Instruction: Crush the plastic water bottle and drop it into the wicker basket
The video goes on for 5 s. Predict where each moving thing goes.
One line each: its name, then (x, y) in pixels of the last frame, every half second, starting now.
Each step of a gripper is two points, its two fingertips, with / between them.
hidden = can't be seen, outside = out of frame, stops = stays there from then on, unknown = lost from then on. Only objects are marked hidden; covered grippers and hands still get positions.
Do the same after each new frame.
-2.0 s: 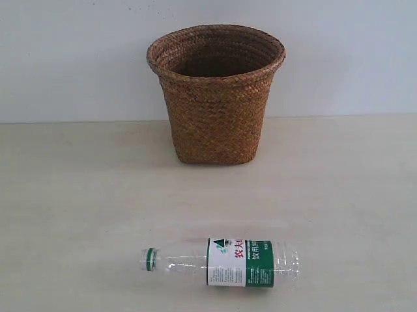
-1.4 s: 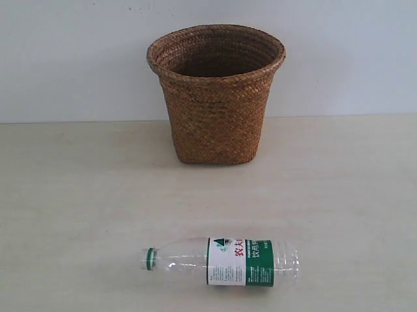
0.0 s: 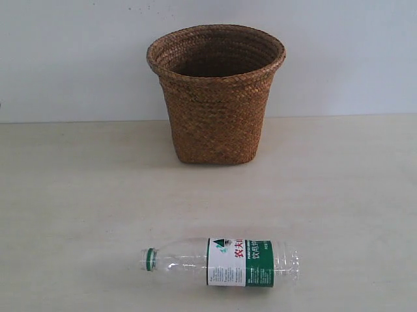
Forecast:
robot's left gripper: outside (73, 166)/(74, 168) (116, 224)/(116, 227) (151, 233)/(136, 288) (153, 239)/(144, 290) (163, 254)/(155, 304) (161, 265)/(158, 287) (161, 265)/(158, 287) (160, 263)/(157, 285) (159, 265)/(155, 287) (158, 275)/(154, 297)
robot's right gripper: outside (362, 151)/(362, 150) (290, 224)/(291, 223) (283, 230)/(283, 230) (280, 225)/(280, 225) (279, 222)/(279, 222) (272, 224)/(272, 224) (243, 261)/(243, 261) (231, 283)/(231, 283) (234, 275)/(234, 275) (249, 224)/(249, 224)

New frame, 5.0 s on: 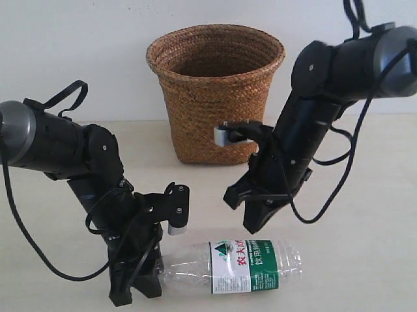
clear plastic water bottle with green label: (225, 267) (223, 265) (222, 263) (222, 261) (224, 259) (224, 257) (221, 256) (220, 254) (223, 252) (222, 253) (221, 255)
robot's left gripper: (158, 275)/(154, 297) (157, 279)/(153, 302) (159, 273)/(157, 294) (158, 272)/(157, 293) (158, 272)/(157, 293) (159, 273)/(159, 294) (159, 272)/(159, 292) stops
robot's right gripper: (249, 224)/(249, 224) (245, 225)/(245, 225) (245, 246)/(246, 246) (241, 267)/(241, 267) (242, 264)/(242, 264) (214, 240)/(215, 240) (197, 266)/(198, 266) (203, 259)/(203, 259) (220, 231)/(220, 231) (216, 250)/(216, 250) (218, 263)/(218, 263)

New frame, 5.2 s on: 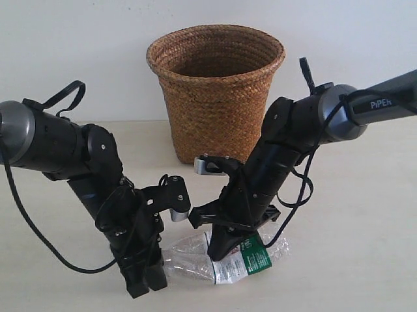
clear plastic water bottle with green label: (221, 256) (221, 257) (228, 253) (235, 265) (248, 112) hidden hidden hidden hidden hidden hidden
robot's left gripper: (161, 269)/(162, 289) (162, 269)/(163, 289) (166, 271)/(167, 291) (165, 276)/(163, 298) (170, 132)/(172, 153) (154, 24)/(190, 72) (151, 66)/(155, 71) (91, 152)/(92, 154) (21, 157)/(23, 158) outside outside
robot's right gripper: (218, 265)/(219, 265) (223, 266)/(223, 266) (242, 235)/(242, 235) (323, 170)/(323, 170) (371, 178)/(372, 178) (340, 177)/(341, 177) (343, 160)/(343, 160) (373, 158)/(373, 158) outside outside outside

